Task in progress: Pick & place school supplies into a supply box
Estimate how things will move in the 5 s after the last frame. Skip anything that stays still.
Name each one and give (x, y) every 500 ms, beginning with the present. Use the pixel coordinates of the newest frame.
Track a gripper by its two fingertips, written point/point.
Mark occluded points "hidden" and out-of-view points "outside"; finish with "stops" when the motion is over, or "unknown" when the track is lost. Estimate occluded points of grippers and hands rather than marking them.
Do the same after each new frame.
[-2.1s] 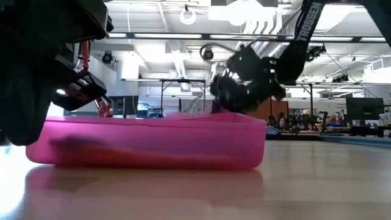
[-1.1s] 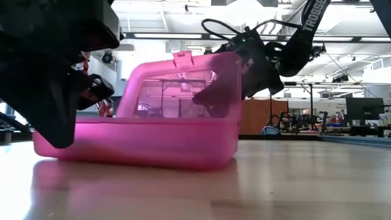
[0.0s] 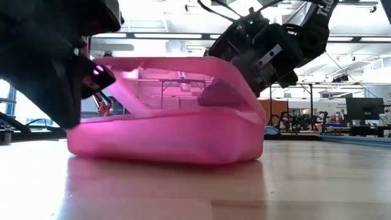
pink plastic supply box: (167, 112) (144, 95) (141, 95) (145, 100) (155, 115) (165, 130) (184, 139) (215, 138) (208, 135) stops
robot's left gripper: (73, 127)/(68, 126) (1, 52)/outside outside outside (56, 9)/(52, 6) (74, 97)/(69, 95) (84, 111)/(80, 109) (137, 113)/(136, 112) (146, 113)/(145, 112) (153, 102)/(152, 101) (105, 11)/(103, 9)
robot's right gripper: (204, 107)/(204, 107) (199, 105)/(199, 105) (197, 100)/(197, 100) (199, 83)/(199, 83) (214, 80)/(214, 80) (219, 89)/(219, 89) (246, 6)/(246, 6) (303, 107)/(303, 107) (289, 107)/(289, 107) (275, 65)/(275, 65) (307, 8)/(307, 8)

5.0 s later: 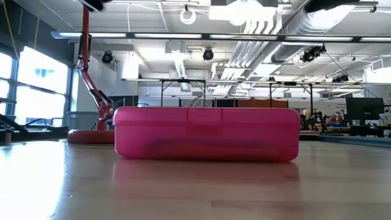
robot's left gripper: (105, 11)/(103, 9) outside (71, 9)/(68, 8) (80, 21)/(78, 20) (93, 46)/(91, 45) (95, 56)/(93, 55) stops
robot's right gripper: (307, 8)/(307, 8) (336, 11)/(336, 11) outside (322, 31)/(322, 31) (313, 46)/(313, 46) (310, 65)/(310, 65) stops

